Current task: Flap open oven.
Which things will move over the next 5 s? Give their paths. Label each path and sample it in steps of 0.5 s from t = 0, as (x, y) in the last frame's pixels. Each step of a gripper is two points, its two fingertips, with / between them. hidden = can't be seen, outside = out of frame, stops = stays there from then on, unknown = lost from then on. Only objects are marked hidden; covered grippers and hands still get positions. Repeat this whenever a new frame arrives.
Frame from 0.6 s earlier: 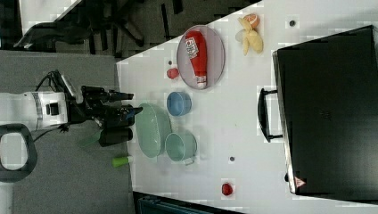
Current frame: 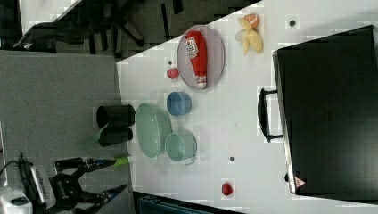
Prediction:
blue oven door with black handle: (279, 114) (279, 114) (279, 114) (279, 114) (279, 114) (279, 114) (278, 114) (275, 114) (271, 113) (267, 112) (267, 112)
black two-finger gripper: (116, 161)/(127, 186) (149, 150)/(158, 166) (183, 138)/(190, 146) (217, 126)/(223, 130) (253, 114)/(258, 118) (269, 113)/(275, 116) (270, 115)/(277, 116) (265, 116)/(270, 116) (260, 119)/(264, 120) (256, 123)/(259, 124) (245, 117)/(248, 120)

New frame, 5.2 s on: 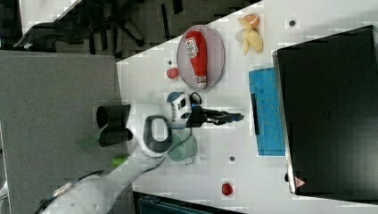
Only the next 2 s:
black two-finger gripper: (241, 115)/(244, 118) (179, 111)/(182, 116) (147, 113)/(150, 119) (139, 119)/(142, 125) (134, 123)/(136, 129)

